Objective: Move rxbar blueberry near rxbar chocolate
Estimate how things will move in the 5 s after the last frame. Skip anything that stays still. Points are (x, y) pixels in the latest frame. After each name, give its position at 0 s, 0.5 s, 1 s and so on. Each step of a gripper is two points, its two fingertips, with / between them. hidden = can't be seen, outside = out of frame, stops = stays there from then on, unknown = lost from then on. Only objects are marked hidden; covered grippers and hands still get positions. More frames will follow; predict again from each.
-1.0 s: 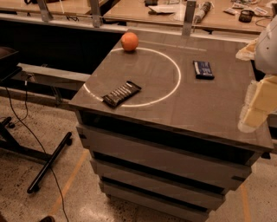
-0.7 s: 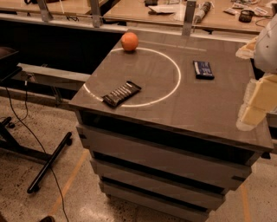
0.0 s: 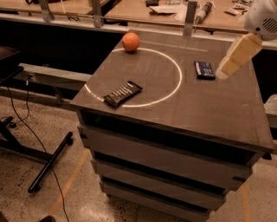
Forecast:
blue rxbar blueberry bar: (203, 70) (203, 70) (203, 70) (203, 70) (203, 70) (203, 70) (203, 70) (205, 70) (210, 70) (205, 64) (193, 61)
robot gripper: (221, 75)/(240, 21) (206, 57)/(233, 16) (193, 59)/(230, 32) (191, 60)/(227, 34) (184, 62)/(220, 41) (182, 67)/(217, 49) (184, 72)/(218, 56) (190, 71)/(217, 59) (202, 68)/(210, 64) (197, 62)/(205, 58) (186, 60)/(193, 55)

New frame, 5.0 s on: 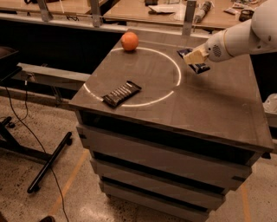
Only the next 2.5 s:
blue rxbar blueberry bar: (193, 61) (175, 70) (162, 76) (156, 81) (156, 85) (155, 90)
robot gripper: (186, 60)/(193, 55) (168, 70)/(174, 63) (156, 77)/(161, 69) (152, 82)/(159, 69) (154, 84)/(168, 64) (157, 87)/(178, 59)

